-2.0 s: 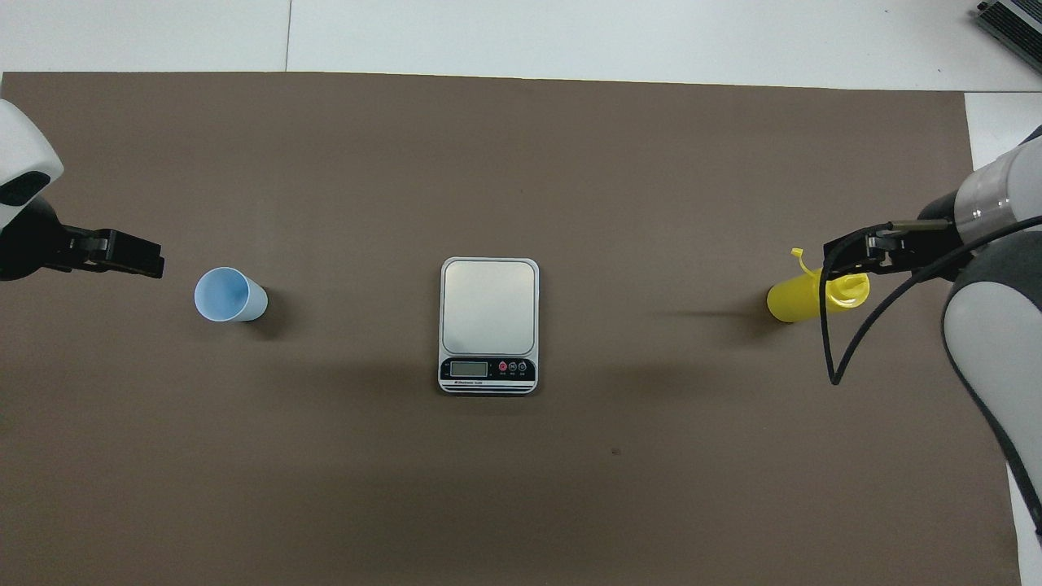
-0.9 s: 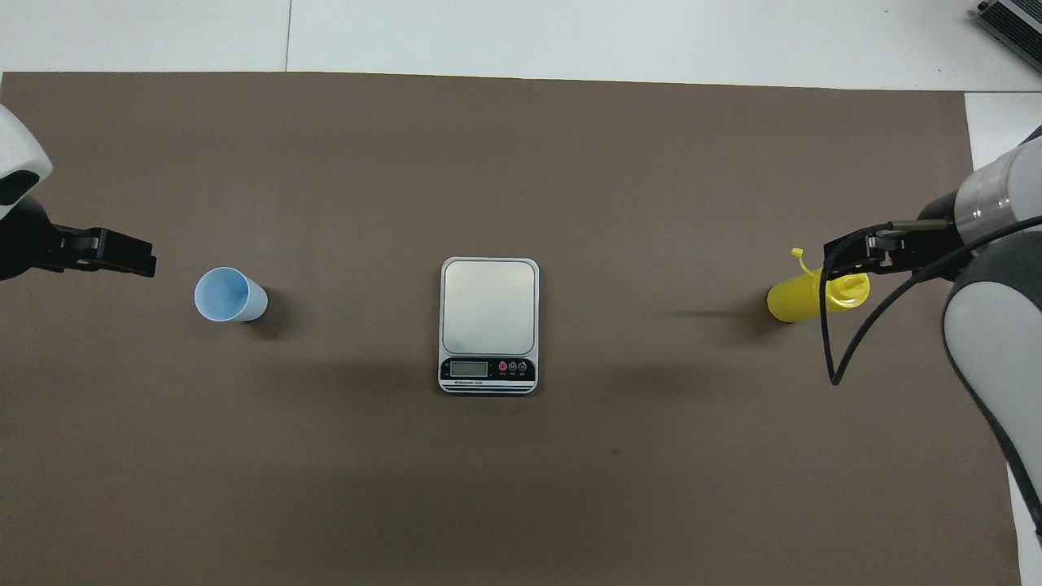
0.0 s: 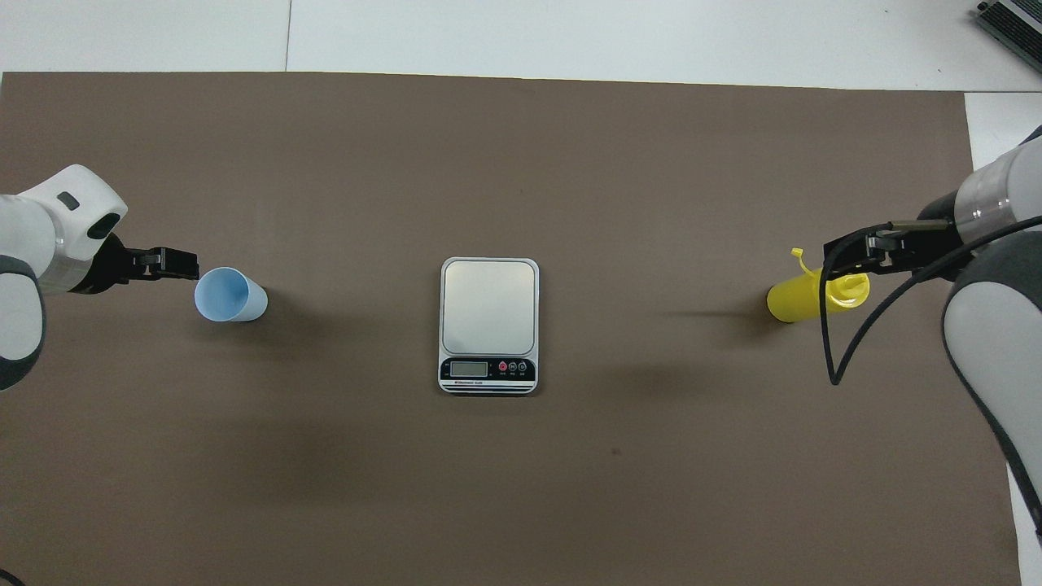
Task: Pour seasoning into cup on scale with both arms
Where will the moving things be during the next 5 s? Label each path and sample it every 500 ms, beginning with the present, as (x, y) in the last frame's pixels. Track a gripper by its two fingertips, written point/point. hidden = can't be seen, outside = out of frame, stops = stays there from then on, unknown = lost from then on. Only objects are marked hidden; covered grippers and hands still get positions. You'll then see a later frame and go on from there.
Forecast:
blue plastic cup: (230, 295) (230, 295) (230, 294) (231, 293) (209, 257) (260, 227) (389, 258) (454, 277) (481, 289) stops
robot's left gripper: (190, 269)/(124, 274) (215, 284)/(155, 294) (229, 287)/(172, 298) (215, 293)/(202, 295) (186, 261)/(183, 261) (230, 232)/(227, 233) (371, 262)/(368, 262) (432, 283)/(429, 284) (457, 292)/(454, 292) (465, 293)/(463, 293) (469, 293)/(459, 295)
robot's right gripper: (913, 272)/(831, 270) (913, 272)/(831, 270) (913, 272)/(831, 270) (913, 272)/(831, 270) (913, 272)/(831, 270) (913, 272)/(831, 270) (913, 272)/(831, 270) (913, 272)/(831, 270) (913, 272)/(831, 270) (941, 281)/(858, 275) (948, 280)/(866, 268)

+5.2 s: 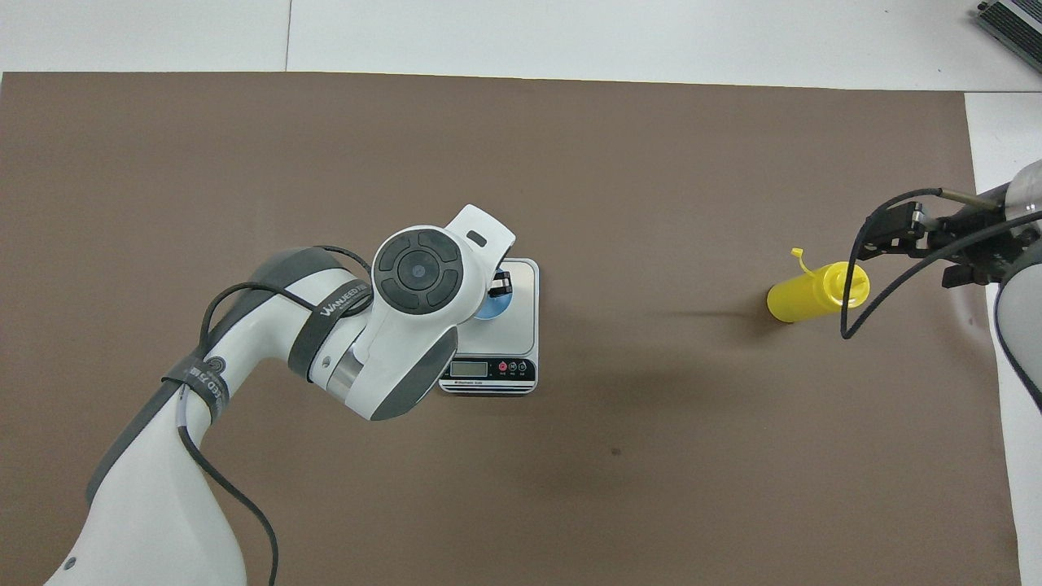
yellow squeeze bottle: (817, 293) (817, 293) (817, 293) (817, 293) (816, 293) (814, 300) (817, 300) (803, 273) (745, 230) (661, 210) (649, 164)
robot's left gripper: (474, 288)/(447, 293) (408, 249)/(339, 261) (291, 239)/(215, 244) (189, 250)/(110, 248) (155, 264)/(68, 260) (148, 257)/(60, 254) (139, 264)/(50, 262) stops
robot's right gripper: (944, 276)/(864, 250) (941, 278)/(884, 233) (907, 277)/(861, 227) (880, 279)/(843, 227) (842, 295)/(811, 243) (830, 326)/(796, 274) (823, 330)/(798, 294) (811, 294)/(794, 255) (747, 250)/(741, 215) (678, 229)/(670, 192) (657, 181)/(642, 144)

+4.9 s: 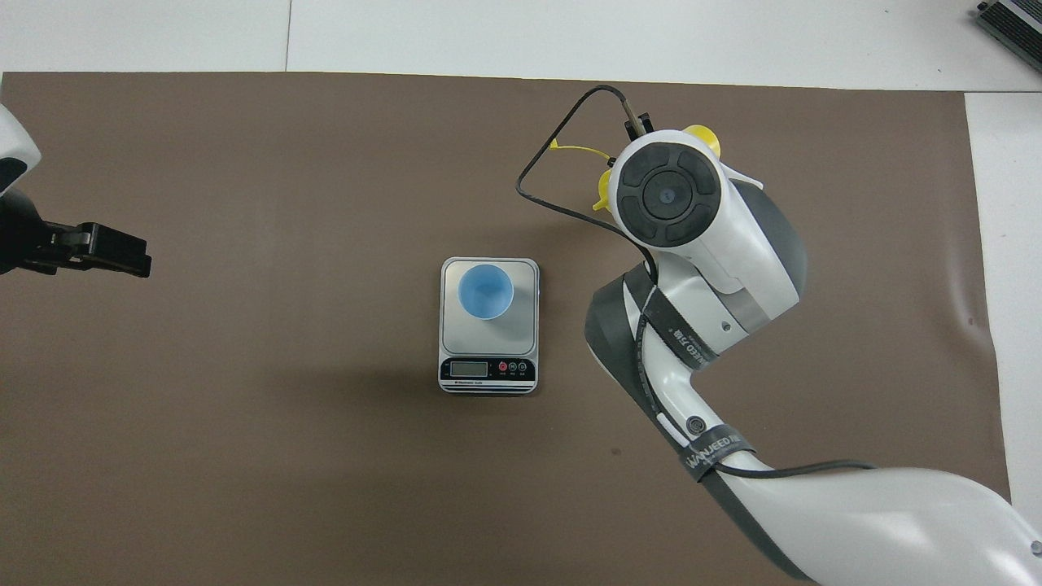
yellow squeeze bottle: (659, 166) (613, 155) (585, 161) (559, 167) (543, 164) (532, 169) (530, 167) (544, 157) (592, 147) (618, 172) (672, 187)
robot's right gripper: (665, 190)/(651, 154) (615, 179)/(594, 146) (588, 182)/(561, 154) (565, 187)/(534, 165) (555, 179)/(520, 161) (537, 189)/(500, 174) (541, 182)/(504, 167) (543, 171)/(508, 151) (588, 176)/(571, 140) (622, 197)/(628, 156) (671, 211)/(680, 173)

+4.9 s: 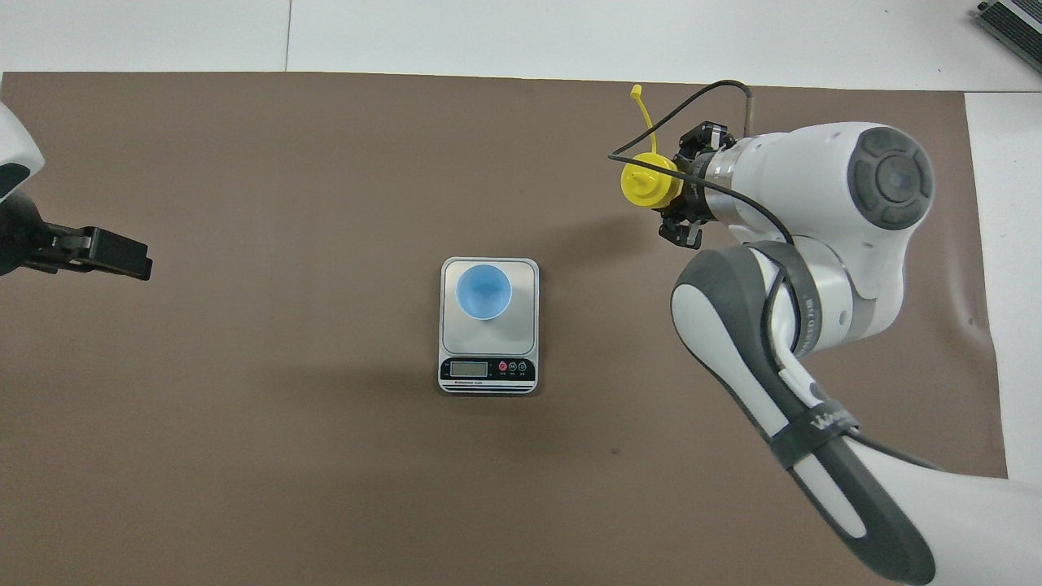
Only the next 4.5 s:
yellow squeeze bottle: (653, 182) (738, 216) (790, 259) (798, 291) stops
robot's right gripper: (659, 206)/(668, 167) (733, 233)/(744, 199) (787, 287)/(792, 253) (790, 315)/(791, 280) (842, 329)/(842, 267) (919, 330)/(889, 275) (952, 311)/(896, 275) (938, 301)/(855, 285) (916, 291)/(827, 283) (920, 291)/(830, 283)

